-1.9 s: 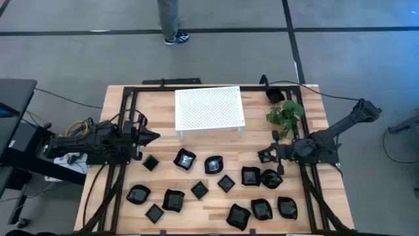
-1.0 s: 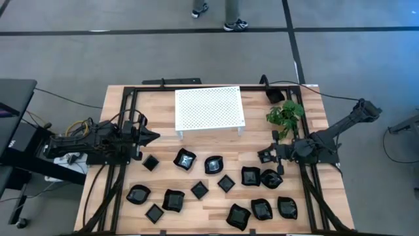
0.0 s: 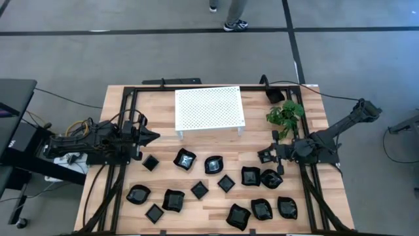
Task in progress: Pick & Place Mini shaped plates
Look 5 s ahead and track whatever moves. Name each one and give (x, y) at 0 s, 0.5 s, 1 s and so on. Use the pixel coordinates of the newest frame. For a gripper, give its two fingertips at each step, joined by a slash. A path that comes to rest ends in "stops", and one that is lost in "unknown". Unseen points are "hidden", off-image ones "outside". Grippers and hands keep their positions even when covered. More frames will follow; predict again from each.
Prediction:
robot's left gripper: (160, 135)/(160, 136) (160, 135)/(160, 136) (160, 135)/(160, 136) (157, 133)/(157, 133) (161, 120)/(161, 125) (171, 101)/(174, 107) (167, 89)/(171, 95) stops
robot's right gripper: (257, 155)/(257, 152) (257, 155)/(257, 152) (257, 153)/(257, 150) (257, 150)/(257, 148) (258, 124)/(260, 121) (259, 93)/(265, 86) (262, 93)/(269, 89) (266, 99)/(272, 96) (267, 101)/(273, 98) (270, 100)/(272, 99) (269, 96)/(269, 96)

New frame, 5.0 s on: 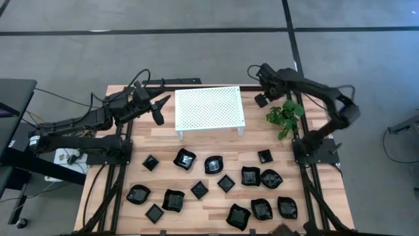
black wavy square dish: (274, 93) (242, 90) (232, 101) stops
robot's left gripper: (167, 90)/(171, 95) (167, 90)/(171, 95) (168, 91)/(171, 97) (168, 92)/(172, 97) (169, 93)/(172, 98) (176, 109)/(177, 116) (166, 128)/(169, 133) (152, 156)/(156, 160) (152, 163)/(156, 167) stops
robot's right gripper: (269, 96)/(269, 96) (244, 100)/(244, 100) (236, 109)/(236, 109) (236, 110)/(236, 109) (234, 112)/(234, 107) (228, 121)/(228, 113) (239, 131)/(238, 124) (234, 142)/(234, 136) stops

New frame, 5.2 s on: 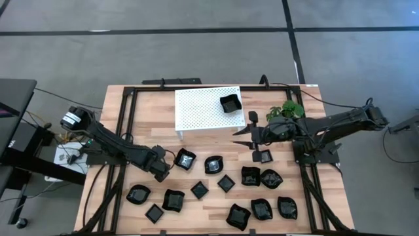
robot's left gripper: (154, 164)/(156, 166) (157, 167)/(157, 167) (167, 157)/(167, 157) (192, 117)/(192, 117) (204, 113)/(204, 113) (209, 112)/(209, 113) (209, 109)/(210, 111) (204, 119)/(205, 124) (180, 156)/(180, 160) (179, 164)/(179, 170) (181, 164)/(181, 170)
robot's right gripper: (233, 141)/(233, 135) (233, 141)/(233, 135) (233, 141)/(233, 135) (233, 141)/(233, 135) (233, 141)/(233, 135) (233, 142)/(233, 136) (233, 142)/(233, 136) (233, 142)/(233, 136) (223, 148)/(222, 142) (220, 160)/(219, 154) (221, 175)/(220, 170)

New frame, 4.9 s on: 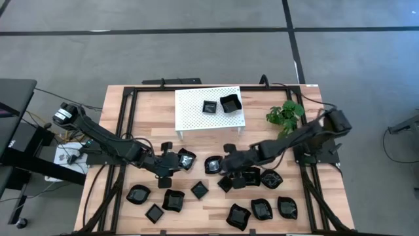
black leaf-shaped dish: (213, 165) (213, 165) (213, 163) (202, 159) (200, 156) (200, 157) (200, 157) (198, 152) (195, 137) (189, 113) (188, 106)
robot's left gripper: (181, 164)/(180, 170) (182, 164)/(182, 170) (184, 165)/(184, 170) (193, 162)/(192, 169) (196, 161)/(195, 168) (197, 161)/(197, 167) (197, 164)/(197, 164) (197, 165)/(197, 165) (196, 150)/(196, 150) (191, 117)/(191, 117) (191, 113)/(191, 114)
robot's right gripper: (221, 173)/(220, 168) (218, 176)/(217, 171) (217, 172)/(217, 171) (204, 167)/(204, 167) (201, 163)/(201, 163) (201, 164)/(201, 163) (201, 165)/(201, 164) (202, 165)/(201, 162) (217, 158)/(217, 154) (227, 148)/(227, 144) (230, 141)/(230, 137)

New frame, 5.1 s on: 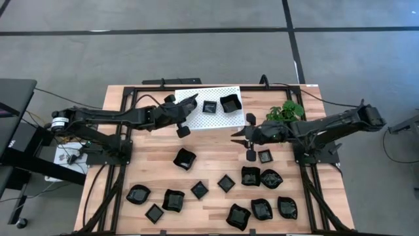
robot's left gripper: (190, 112)/(190, 112) (191, 113)/(191, 113) (191, 113)/(193, 117) (192, 136)/(193, 141) (185, 162)/(184, 168) (184, 166)/(182, 173) (184, 163)/(184, 167) (186, 168)/(186, 168) (186, 171)/(186, 171) (189, 171)/(189, 171) (190, 171)/(190, 171)
robot's right gripper: (231, 140)/(231, 137) (230, 141)/(230, 137) (229, 140)/(230, 136) (223, 150)/(222, 141) (218, 168)/(217, 160) (218, 168)/(216, 160) (217, 168)/(216, 160) (212, 165)/(211, 158) (199, 170)/(198, 164) stops

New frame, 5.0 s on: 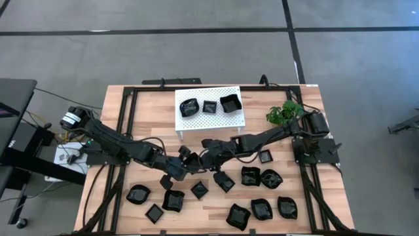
black wavy square dish: (192, 163) (195, 164) (204, 163) (220, 135) (230, 104) (233, 101) (235, 103) (233, 103) stops
robot's left gripper: (190, 171)/(190, 171) (192, 167)/(191, 169) (192, 165)/(190, 170) (188, 157)/(187, 162) (188, 154)/(188, 159) (189, 154)/(188, 159) (190, 148)/(190, 153) (190, 147)/(190, 152) (190, 147)/(190, 152) (190, 149)/(190, 154) (184, 175)/(183, 181)
robot's right gripper: (200, 168)/(200, 166) (201, 169)/(201, 169) (210, 172)/(210, 172) (227, 140)/(227, 140) (230, 112)/(230, 112) (240, 104)/(240, 104) (237, 107)/(237, 107) (234, 110)/(234, 110) (234, 111)/(234, 109) (229, 120)/(228, 117) (225, 152)/(225, 148)

